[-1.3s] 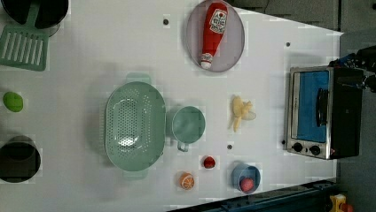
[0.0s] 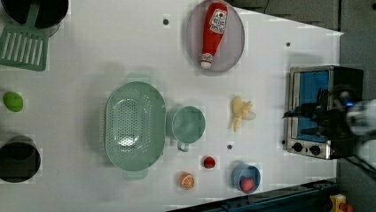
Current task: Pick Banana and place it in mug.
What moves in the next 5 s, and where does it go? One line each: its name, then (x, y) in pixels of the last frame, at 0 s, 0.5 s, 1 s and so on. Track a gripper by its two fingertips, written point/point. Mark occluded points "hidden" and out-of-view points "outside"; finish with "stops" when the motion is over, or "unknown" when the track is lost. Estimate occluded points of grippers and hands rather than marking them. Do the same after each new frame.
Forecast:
peeled yellow banana: (241, 111) (241, 111) (241, 113) (248, 111) (257, 108) (293, 106) (320, 108) (273, 127) (225, 130) (196, 121) (188, 121)
black robot gripper: (283, 117)/(300, 131) (252, 114)/(270, 120) (235, 120)/(246, 120) (238, 119)/(246, 119) (247, 115)/(254, 116) (279, 115)/(287, 117) (302, 118)/(310, 120) (257, 137)/(264, 139) (211, 141)/(219, 142) (184, 131)/(191, 133) (192, 118)/(207, 127)

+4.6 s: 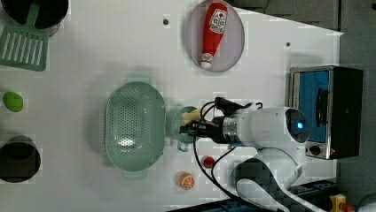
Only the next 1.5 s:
peeled yellow banana: (193, 120) (187, 121) (183, 122) (183, 122)
black robot gripper: (180, 129)/(188, 132) (193, 117)/(210, 126) (232, 113)/(253, 129) (274, 117)/(295, 136)

